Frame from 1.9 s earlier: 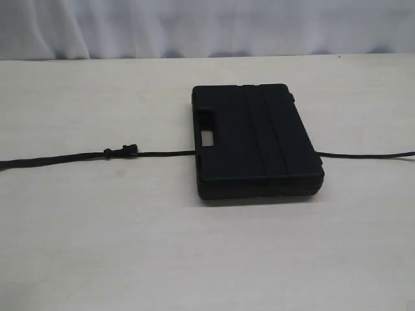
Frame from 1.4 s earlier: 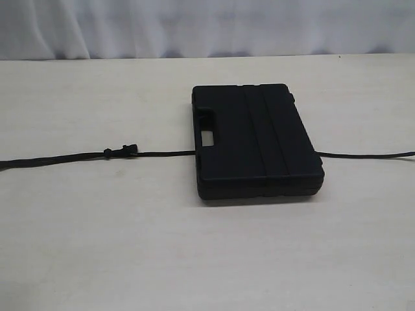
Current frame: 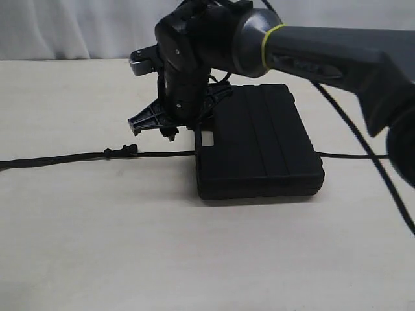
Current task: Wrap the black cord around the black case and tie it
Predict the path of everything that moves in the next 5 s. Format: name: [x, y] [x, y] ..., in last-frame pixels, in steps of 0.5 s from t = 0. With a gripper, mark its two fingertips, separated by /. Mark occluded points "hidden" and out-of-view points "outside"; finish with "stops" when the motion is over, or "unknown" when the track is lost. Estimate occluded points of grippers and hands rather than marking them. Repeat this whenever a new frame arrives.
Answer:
black plastic case: [256, 141] [256, 141] [257, 141] [259, 141] [266, 133] [276, 124] [294, 106] [298, 101] [300, 100] [301, 102] [307, 102]
robot's right gripper: [170, 135]/[193, 125] [185, 141]/[206, 132] [186, 148]/[205, 140] [196, 146]/[205, 142] [201, 127]/[212, 123] [224, 90]/[237, 85] [276, 60]/[289, 59] [280, 54]/[292, 55] [279, 42]/[291, 43] [298, 51]/[311, 50] [308, 54]/[321, 51]

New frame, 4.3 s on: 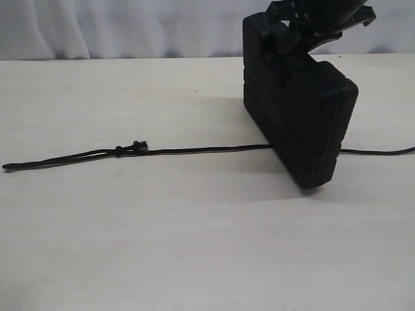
black plastic case: [298, 102] [304, 102] [309, 102] stops
robot's left gripper: outside outside outside outside outside outside outside outside [59, 10]/[59, 10] [30, 131]/[30, 131] [124, 129]/[122, 157]
robot's right gripper: [286, 51]/[298, 51] [304, 53]/[317, 51] [308, 54]/[321, 52] stops

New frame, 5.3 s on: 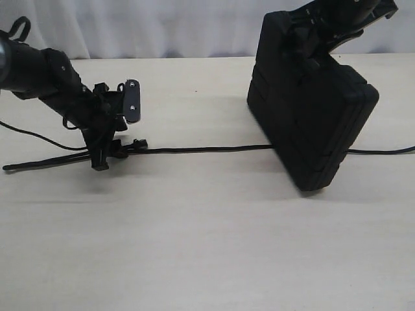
black cord: [189, 151] [193, 144] [237, 162] [237, 162] [237, 162] [249, 156] [267, 142] [275, 125] [282, 107] [294, 110] [312, 111]
robot's left gripper: [123, 132]/[123, 159] [130, 147]/[132, 153] [176, 157]/[199, 152] [166, 134]/[155, 163] [181, 150]/[162, 176] [173, 164]/[170, 169] [194, 109]/[196, 115] [185, 59]/[190, 63] [194, 61]/[199, 65] [224, 62]/[228, 68] [257, 66]/[260, 72]

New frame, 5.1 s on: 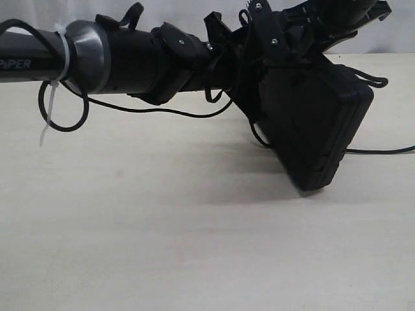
black plastic case: [306, 102] [304, 103] [304, 103] [303, 103] [303, 103] [303, 103] [303, 103] [303, 103] [303, 103] [301, 103] [281, 116]
black cord: [314, 111] [320, 111] [317, 118] [316, 118] [316, 118] [316, 118] [316, 118] [311, 122] [310, 124] [308, 125] [304, 128]
robot's left gripper: [261, 63]/[265, 70] [284, 70]/[287, 77] [293, 62]/[300, 85] [265, 48]/[279, 84] [245, 59]/[256, 88] [248, 64]/[250, 72] [249, 51]/[252, 81] [270, 67]/[270, 68] [289, 76]/[289, 76] [263, 66]/[269, 100] [161, 11]/[175, 27]
robot's right gripper: [298, 55]/[311, 54] [292, 59]/[305, 58] [291, 59]/[304, 58] [290, 58]/[303, 57] [290, 58]/[302, 57] [290, 58]/[302, 57] [290, 58]/[303, 57] [290, 58]/[303, 57] [291, 58]/[303, 57] [290, 60]/[303, 59] [238, 84]/[251, 82]

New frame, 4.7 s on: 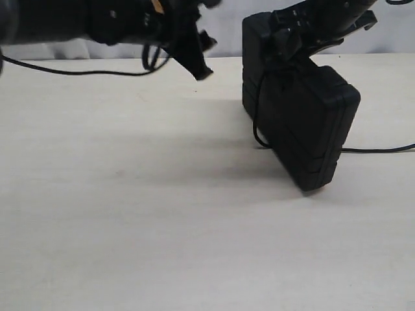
black plastic case: [298, 104] [266, 126] [251, 150] [244, 165] [244, 166] [238, 166] [225, 166] stops
black cord: [307, 125] [302, 130] [292, 141] [284, 148] [284, 148] [279, 150] [269, 150] [271, 143] stops
robot's left gripper: [195, 17]/[211, 42] [160, 16]/[175, 31] [157, 55]/[170, 70] [231, 144]/[232, 161] [238, 141]/[242, 170] [230, 147]/[230, 149] [220, 138]/[220, 140] [232, 128]/[233, 130] stops
robot's right gripper: [280, 64]/[292, 63] [218, 114]/[230, 111] [212, 122]/[233, 116] [305, 87]/[327, 87] [363, 116]/[385, 119] [310, 164]/[312, 164] [346, 120]/[348, 120] outside [401, 150]/outside [408, 152]/outside [396, 155]/[398, 157]

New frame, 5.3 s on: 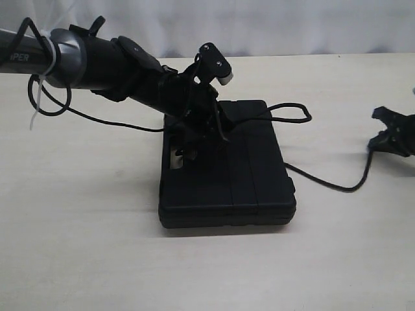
black cord: [274, 145] [267, 144] [267, 143] [267, 144] [269, 145] [270, 145] [270, 146] [266, 146] [262, 142] stops
robot's right gripper: [369, 147]/[371, 148] [305, 135]/[307, 134] [299, 123]/[301, 122] [298, 122]/[299, 120] [312, 136]/[329, 127] [355, 163]/[380, 166] [356, 168]/[370, 172] [336, 165]/[339, 164] [313, 149]/[315, 148] [316, 156]/[319, 155] [314, 144]/[316, 142]

